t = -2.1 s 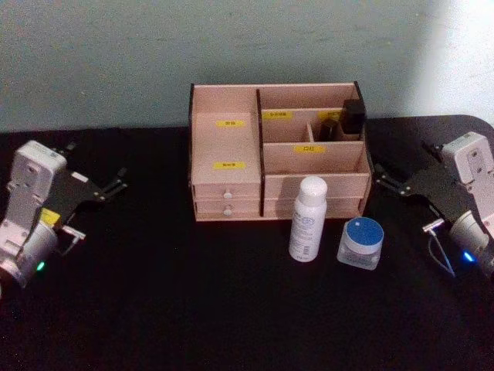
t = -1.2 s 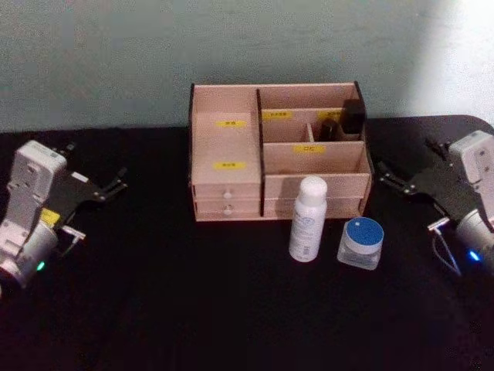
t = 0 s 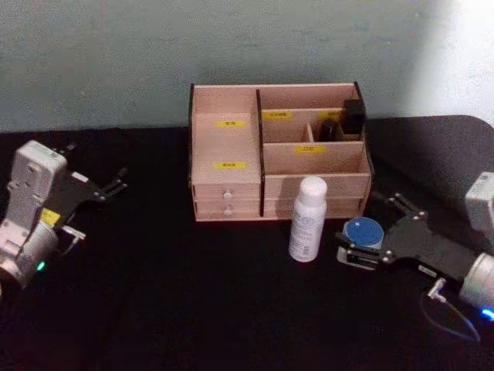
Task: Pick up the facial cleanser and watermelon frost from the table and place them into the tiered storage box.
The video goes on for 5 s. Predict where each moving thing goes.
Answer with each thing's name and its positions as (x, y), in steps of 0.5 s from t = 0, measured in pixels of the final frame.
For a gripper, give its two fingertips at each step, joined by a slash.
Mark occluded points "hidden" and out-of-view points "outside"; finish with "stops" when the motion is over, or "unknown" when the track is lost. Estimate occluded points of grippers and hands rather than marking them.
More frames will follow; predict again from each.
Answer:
white cylindrical bottle: (308, 220) (308, 220) (308, 220) (308, 220) (308, 220) (307, 218) (307, 177) (312, 125) (318, 83) (313, 88) (301, 95)
robot's right gripper: (341, 233)/(376, 194) (313, 240)/(342, 204) (300, 230)/(329, 196) (297, 229)/(326, 196) (301, 223)/(321, 200) (303, 221)/(320, 202) (304, 192)/(320, 171) (307, 111)/(327, 93) (313, 82)/(335, 68) (309, 86)/(330, 73) (297, 93)/(317, 80)

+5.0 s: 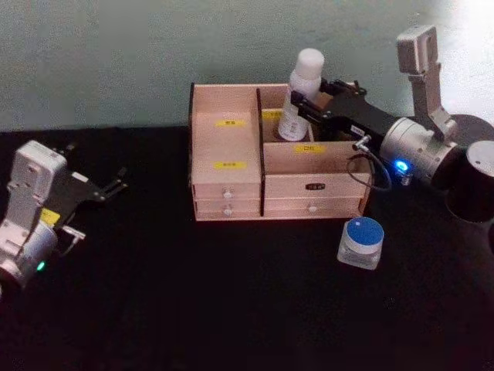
white cylindrical bottle: (301, 95) (294, 104) (293, 115) (293, 119) stops
robot's right gripper: (297, 93)/(317, 80) (290, 101)/(309, 88) (287, 114)/(307, 101) (287, 118)/(306, 105) (284, 119)/(310, 102) (283, 117)/(317, 95) (311, 107)/(349, 81) (351, 158)/(388, 128) (365, 209)/(400, 181) (360, 231)/(393, 204) (354, 242)/(386, 215)

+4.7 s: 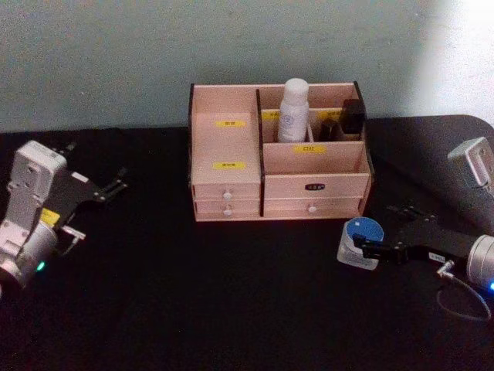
clear jar with blue lid: (360, 243) (360, 243) (360, 243) (360, 243) (360, 243) (358, 241) (354, 237) (351, 234) (318, 193) (286, 158) (266, 145)
robot's right gripper: (358, 236)/(390, 209) (352, 245)/(384, 218) (351, 248)/(383, 222) (351, 250)/(382, 223) (351, 249)/(383, 222) (355, 245)/(377, 226) (355, 244)/(377, 226) (349, 235)/(371, 215) (319, 195)/(340, 173) (284, 157)/(305, 135) (260, 144)/(279, 123)

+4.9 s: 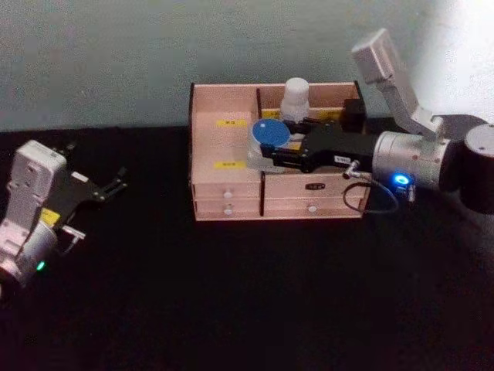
clear jar with blue lid: (268, 145) (257, 145) (245, 144) (234, 144) (234, 143) (233, 144) stops
robot's right gripper: (264, 145)/(283, 124) (242, 144)/(261, 123) (233, 149)/(251, 129) (229, 143)/(248, 124) (230, 141)/(248, 122) (228, 143)/(250, 121) (227, 145)/(253, 119) (240, 138)/(269, 110) (297, 154)/(329, 126) (383, 130)/(426, 113) (418, 154)/(466, 137)

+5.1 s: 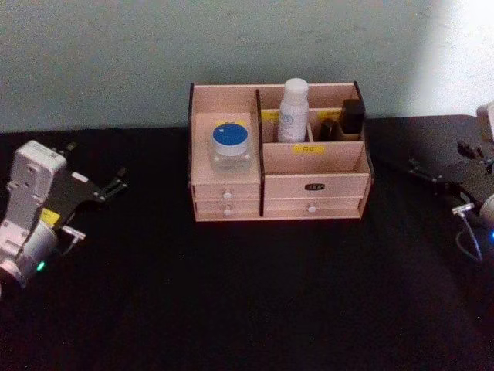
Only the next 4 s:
robot's right gripper: (415, 162)/(462, 144) (406, 180)/(451, 163) stops

